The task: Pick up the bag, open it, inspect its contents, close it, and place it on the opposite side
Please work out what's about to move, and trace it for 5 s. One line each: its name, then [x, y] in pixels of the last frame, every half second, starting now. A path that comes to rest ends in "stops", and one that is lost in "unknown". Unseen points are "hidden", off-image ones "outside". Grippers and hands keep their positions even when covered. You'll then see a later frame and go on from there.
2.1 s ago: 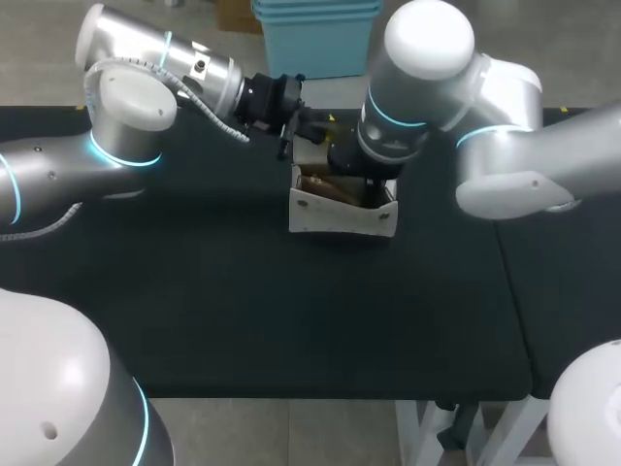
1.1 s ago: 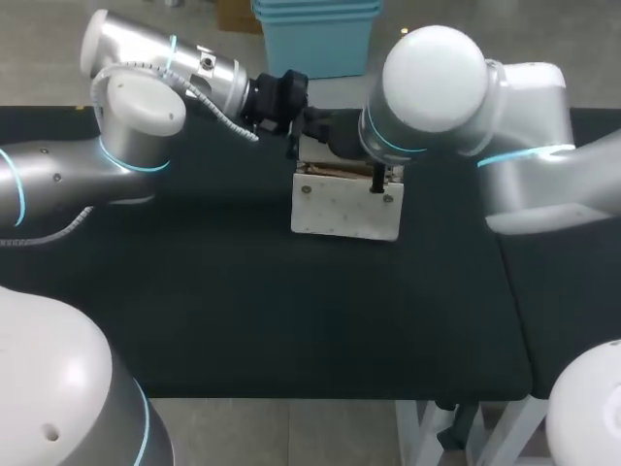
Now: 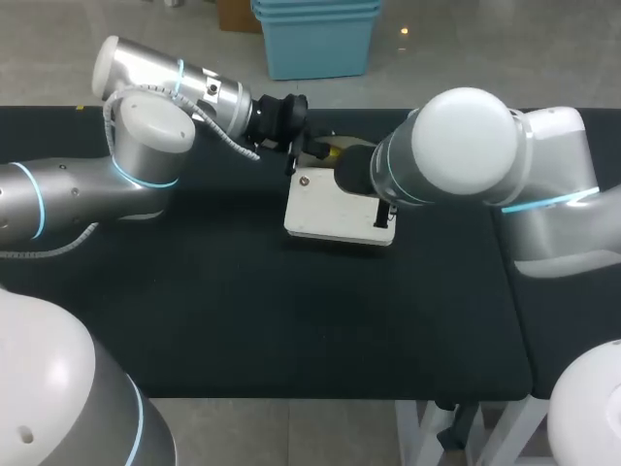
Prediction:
white handbag: [342, 191] [339, 198] [340, 199] [340, 201] [337, 202] [337, 203] [333, 206] stops
robot's left gripper: [338, 147] [335, 153] [337, 157] [338, 162] [338, 164] [338, 165] [327, 181] [326, 176] [322, 167] [320, 182] [319, 190]
robot's right gripper: [377, 181] [364, 219] [355, 232] [364, 230] [364, 228] stops

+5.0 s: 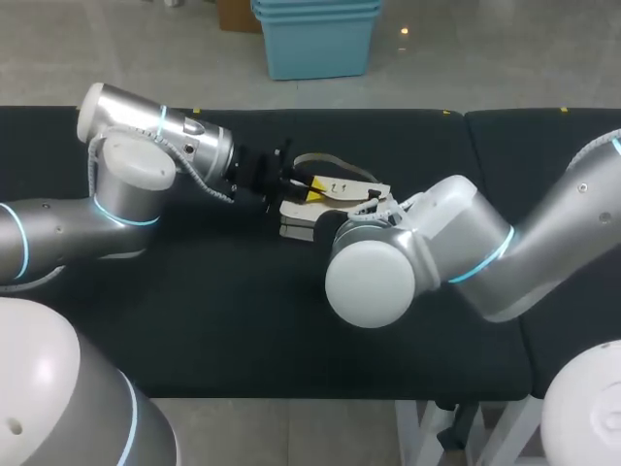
robot's left gripper: [319, 190] [318, 192] [320, 191] [321, 189] [317, 171] [306, 161] [286, 164] [283, 166] [291, 153] [284, 158] [282, 162]
robot's right gripper: [366, 223] [366, 224] [366, 223] [366, 224] [361, 215] [362, 201] [375, 172] [382, 168] [393, 152] [400, 153] [401, 155]

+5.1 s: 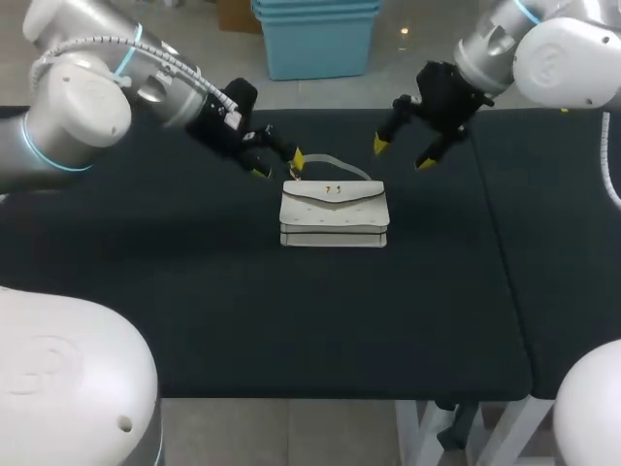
robot's left gripper: [280, 164] [267, 182] [263, 197] [264, 193] [276, 192] [282, 194] [285, 196] [285, 195] [284, 197] [276, 186] [245, 180]
robot's right gripper: [402, 155] [399, 165] [391, 185] [385, 188] [381, 192] [377, 194] [373, 200] [374, 201] [375, 203] [382, 199] [385, 204]

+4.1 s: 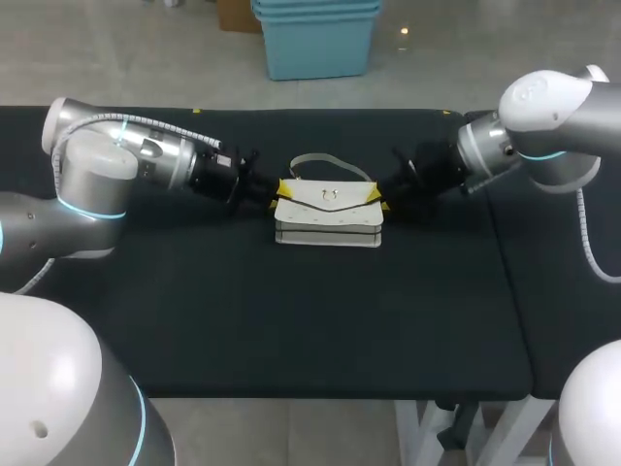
white handbag: [329, 210] [328, 209] [328, 208] [327, 208] [346, 204] [375, 194] [419, 177] [442, 171] [471, 162] [509, 149] [510, 144]
robot's left gripper: [284, 196] [269, 184] [241, 180] [226, 181] [211, 172] [213, 167] [189, 151] [174, 144] [170, 144] [158, 136] [155, 136]
robot's right gripper: [375, 203] [384, 199] [384, 206] [378, 210] [407, 200] [409, 199] [467, 171] [496, 166] [503, 162] [560, 146] [559, 141]

